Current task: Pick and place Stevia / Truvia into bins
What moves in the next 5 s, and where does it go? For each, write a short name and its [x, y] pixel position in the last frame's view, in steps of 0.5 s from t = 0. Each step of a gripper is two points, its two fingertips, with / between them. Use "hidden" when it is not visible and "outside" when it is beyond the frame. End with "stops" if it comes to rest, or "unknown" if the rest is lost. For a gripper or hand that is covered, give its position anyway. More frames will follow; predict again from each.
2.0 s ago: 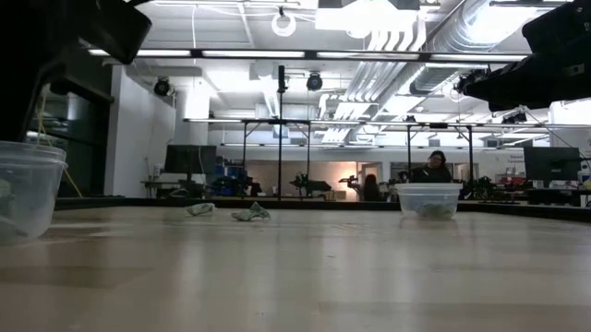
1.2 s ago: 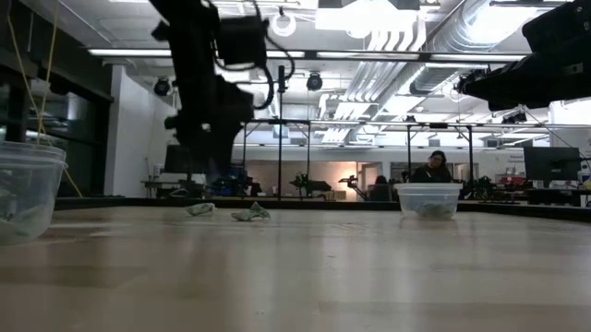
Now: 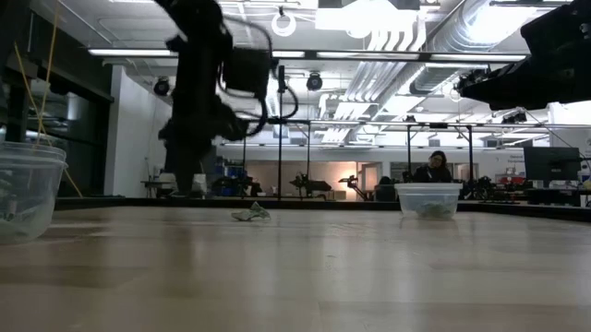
small green leaf: [182, 184] [100, 157] [17, 192] [22, 202] [22, 202] [22, 202] [22, 202] [22, 202] [42, 202] [100, 200] [100, 200]
small green leaf: [251, 213] [251, 213] [251, 213] [251, 213] [249, 213] [247, 213] [198, 169] [135, 110] hidden [61, 211] [61, 211]
clear round plastic tub: [7, 193] [7, 193] [7, 193] [7, 193] [7, 193] [7, 193] [7, 193] [7, 193] [24, 193] [73, 194] [73, 194]
robot's left gripper: [187, 181]/[189, 181] [85, 106]/[84, 103] [31, 95]/[27, 87] [227, 140]/[245, 137] [245, 183]/[269, 176] [250, 204]/[267, 203] [266, 174]/[268, 173] [143, 103]/[143, 102] [42, 136]/[38, 136] [172, 98]/[176, 97] [273, 112]/[277, 109]

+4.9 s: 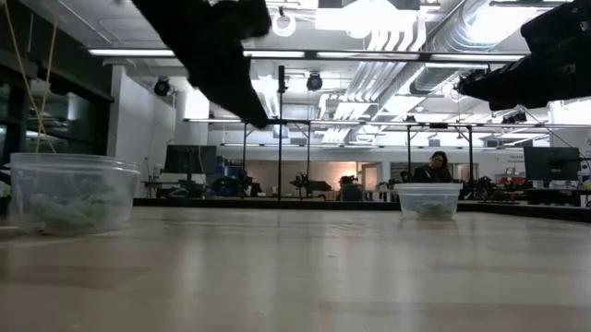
robot's left gripper: [261, 101]/[266, 99] [276, 96]/[276, 96] [189, 68]/[188, 67] [158, 63]/[157, 62] [140, 58]/[137, 56] [142, 60]/[139, 58] stops

